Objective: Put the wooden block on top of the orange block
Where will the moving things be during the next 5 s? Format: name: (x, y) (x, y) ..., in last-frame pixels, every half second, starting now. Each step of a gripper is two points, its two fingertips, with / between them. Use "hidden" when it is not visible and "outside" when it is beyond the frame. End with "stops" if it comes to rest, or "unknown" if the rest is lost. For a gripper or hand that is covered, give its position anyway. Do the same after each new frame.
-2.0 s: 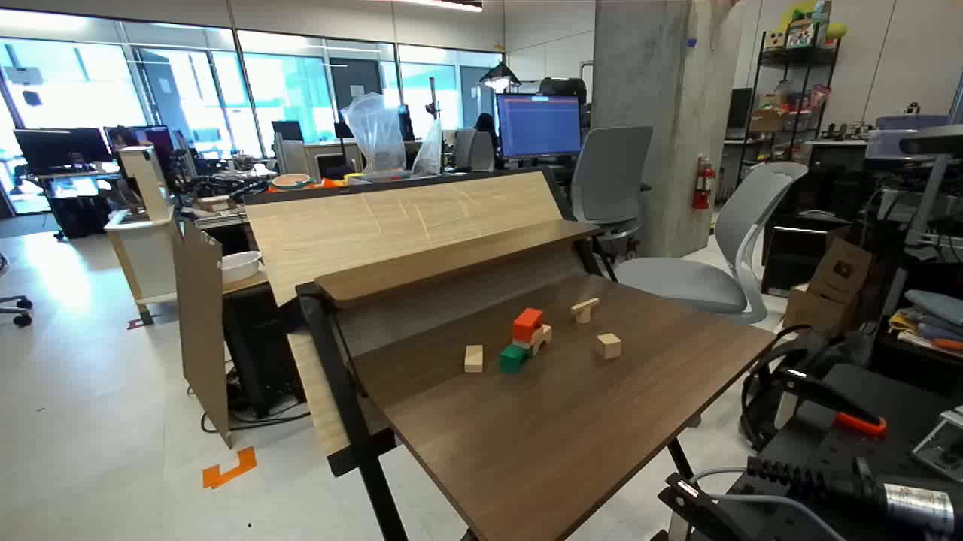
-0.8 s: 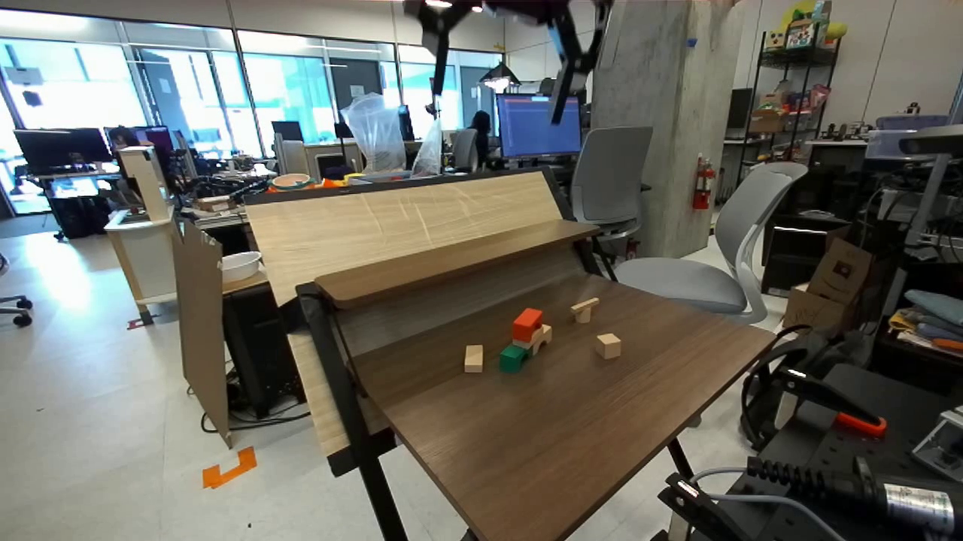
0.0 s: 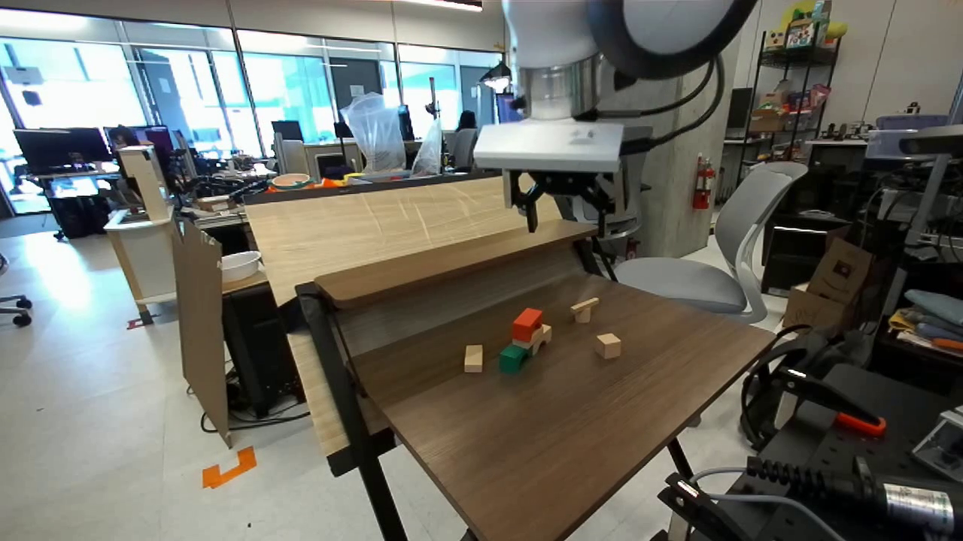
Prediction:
gripper: (598, 231)/(535, 227) (545, 326)/(492, 316) (506, 333)/(452, 328) (508, 312)/(452, 314) (513, 314)/(458, 316) (507, 320)/(454, 319) (502, 326)/(450, 326) (492, 329)/(442, 329) (484, 329)/(434, 331) (484, 340)/(435, 340) (487, 345)/(439, 346)

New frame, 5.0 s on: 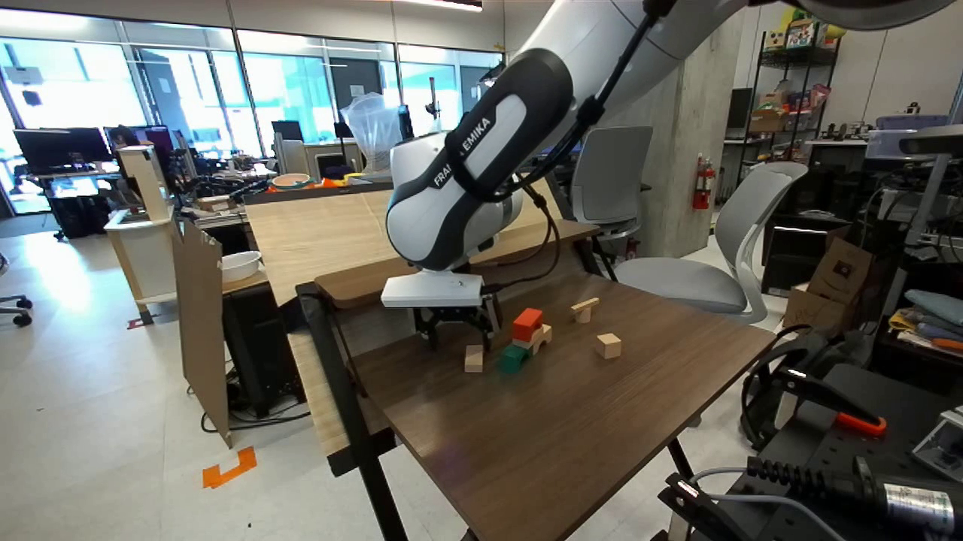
gripper: (487, 345)/(439, 346) (485, 349)/(443, 350) (467, 347)/(452, 347) (450, 336)/(450, 336) (467, 337)/(441, 338) (476, 313)/(427, 319) (494, 322)/(444, 335) (501, 340)/(451, 357) (497, 344)/(448, 362) stops

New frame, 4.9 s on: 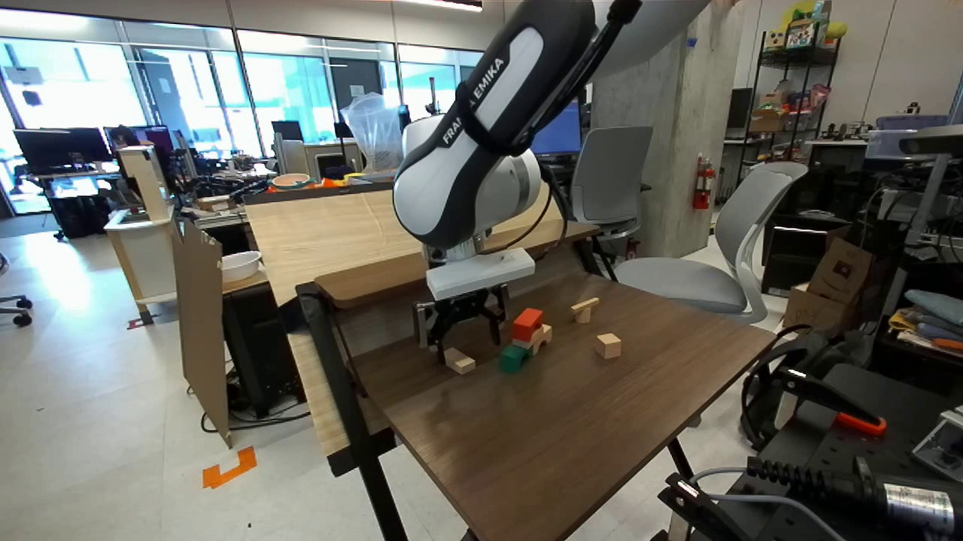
rectangular wooden block: (457, 361) (457, 361) (457, 360) (455, 359) (451, 353) (444, 337) (437, 321) (449, 300) (466, 304) (485, 301) (508, 302)
gripper: (495, 340)/(445, 358) (492, 341)/(443, 358) (488, 347)/(440, 365) (468, 357)/(447, 365) (459, 354)/(442, 360) (454, 348)/(436, 353) (448, 320)/(430, 323) (463, 302)/(446, 302) (481, 304)/(464, 303) (498, 303)/(482, 302) (523, 303)/(507, 303)

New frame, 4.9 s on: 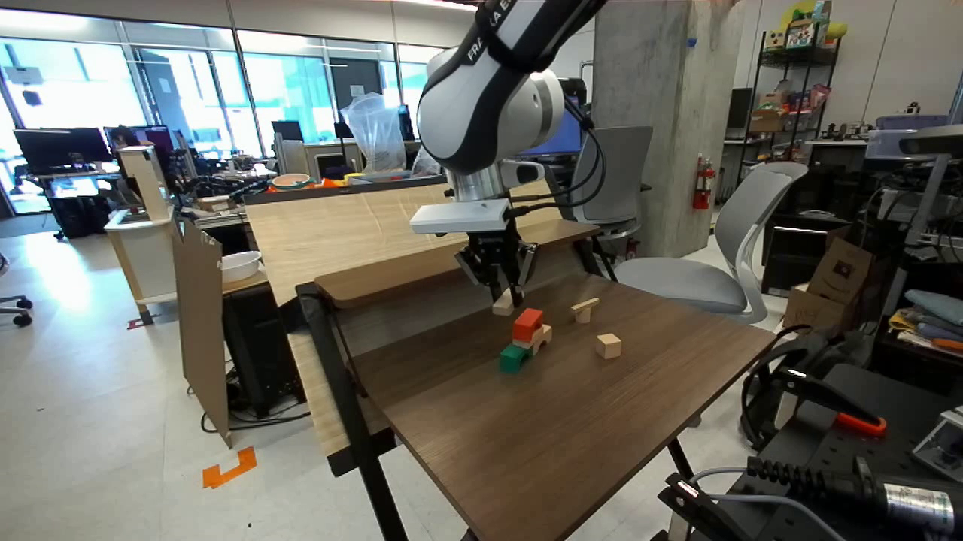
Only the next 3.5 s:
rectangular wooden block: (506, 302) (525, 305) (522, 305) (520, 305) (521, 306) (524, 308) stops
gripper: (519, 302)/(502, 301) (540, 307)/(524, 306) (532, 309)/(515, 307) (533, 308)/(517, 306) (534, 309)/(518, 306) (536, 310)/(520, 307) (542, 309)/(512, 305) (552, 293)/(503, 290)

